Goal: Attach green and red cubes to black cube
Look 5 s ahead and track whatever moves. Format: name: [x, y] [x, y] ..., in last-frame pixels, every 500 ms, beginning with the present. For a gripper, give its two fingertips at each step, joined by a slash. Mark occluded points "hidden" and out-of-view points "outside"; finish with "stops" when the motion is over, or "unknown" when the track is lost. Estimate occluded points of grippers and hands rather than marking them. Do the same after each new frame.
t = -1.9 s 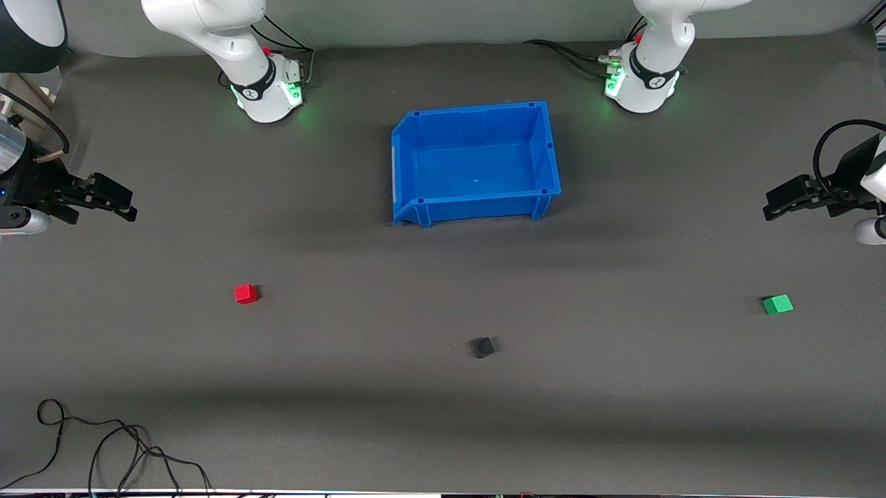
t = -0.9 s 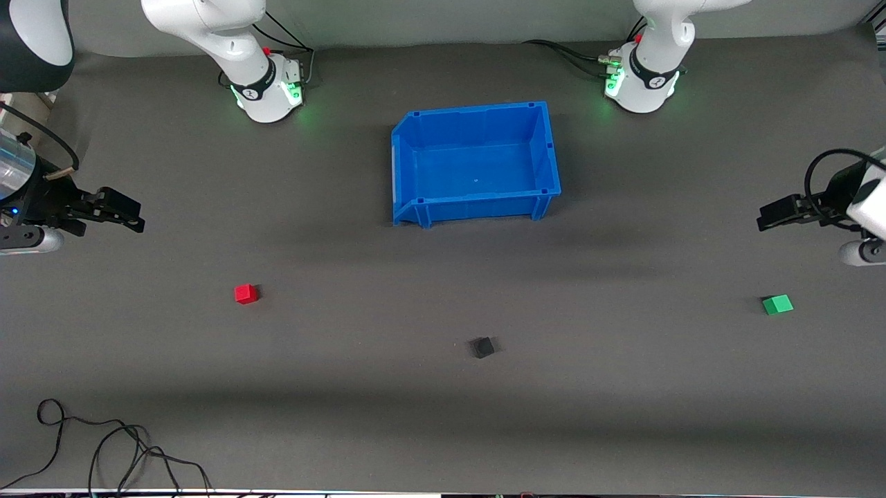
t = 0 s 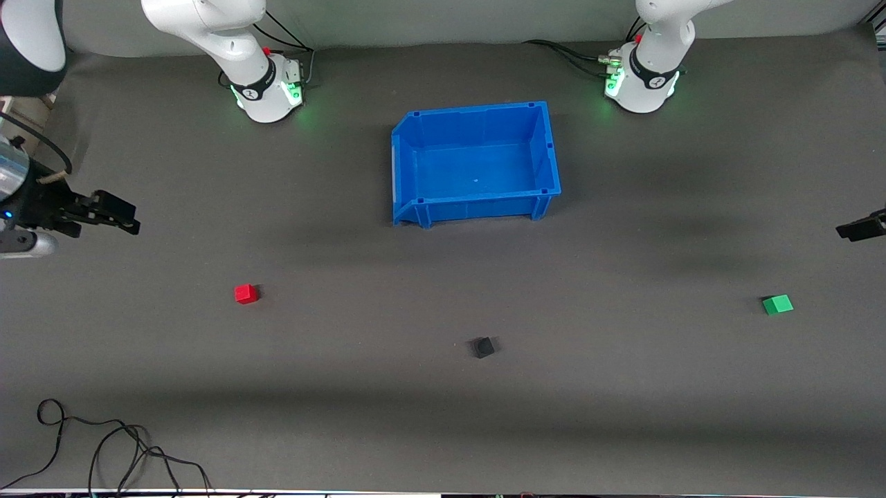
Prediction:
green cube: [778, 304] [778, 304] [778, 304] [778, 304] [778, 304] [778, 304] [780, 304] [742, 317] [674, 335] [582, 335] [551, 334]
robot's left gripper: [842, 232]/outside [830, 268]/[865, 246] [783, 288]/[820, 280] [773, 299]/[801, 293] [773, 303]/[798, 299] [770, 306]/[789, 303] [776, 307]/[791, 305] [739, 322]/[749, 310] [674, 345]/[674, 328] [580, 345]/[577, 328] [549, 343]/[545, 327]
robot's right gripper: [83, 233]/[137, 230] [143, 259]/[191, 255] [187, 287]/[229, 283] [222, 296]/[258, 293] [233, 304]/[267, 301] [234, 305]/[266, 302] [248, 307]/[252, 307] [244, 306]/[245, 306] [237, 307]/[262, 305] [230, 307]/[265, 299] [235, 301]/[269, 292]

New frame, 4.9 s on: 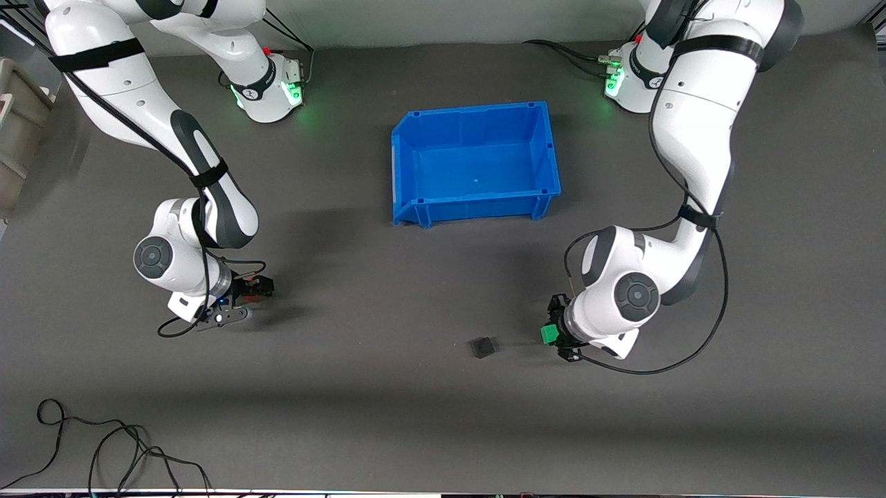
red cube: [249, 286] [249, 286] [249, 284] [257, 285] [275, 289] [348, 299] [360, 307] [372, 311] [390, 315] [409, 320] [420, 322]
green cube: [551, 333] [550, 336] [550, 337] [545, 340] [519, 340] [501, 339] [499, 339] [477, 331] [465, 324] [457, 318] [457, 318]
black cube: [483, 347] [483, 347] [483, 347] [483, 347] [483, 347] [483, 347] [483, 345] [463, 335] [451, 327] [442, 320] [442, 320]
robot's left gripper: [552, 342]/[548, 326] [551, 346]/[547, 329] [552, 346]/[548, 330] [550, 350]/[545, 333] [519, 350]/[515, 335] [502, 348]/[497, 333] [500, 348]/[495, 332] [479, 342]/[476, 326] [461, 327]/[459, 312] stops
robot's right gripper: [235, 302]/[268, 293] [241, 299]/[267, 292] [250, 296]/[264, 293] [249, 290]/[262, 295] [275, 289]/[282, 303] [346, 296]/[349, 313] [357, 303]/[360, 320] [365, 306]/[367, 323] [396, 309]/[396, 326] [404, 314]/[404, 330] [415, 317]/[415, 333]

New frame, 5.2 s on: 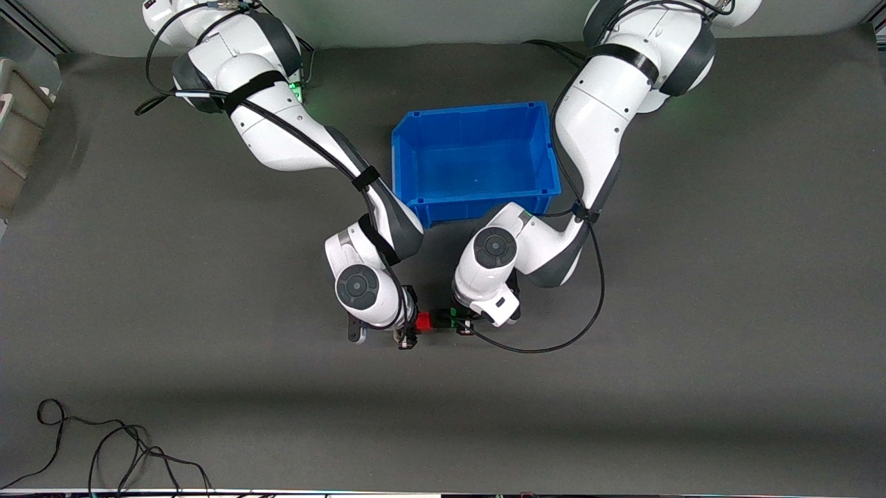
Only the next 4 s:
robot's left gripper: [457, 325]/[457, 310] [457, 324]/[456, 309] [456, 324]/[455, 308] [459, 337]/[458, 303] [505, 334]/[521, 296] [652, 289]/[688, 263] [782, 240]/[829, 226] [790, 188]/[850, 178] [771, 183]/[830, 175]
robot's right gripper: [417, 316]/[417, 332] [420, 314]/[420, 330] [419, 314]/[420, 332] [418, 310]/[419, 348] [370, 290]/[381, 333] [260, 221]/[292, 260] [134, 192]/[181, 208] [128, 227]/[175, 232] [128, 223]/[176, 226]

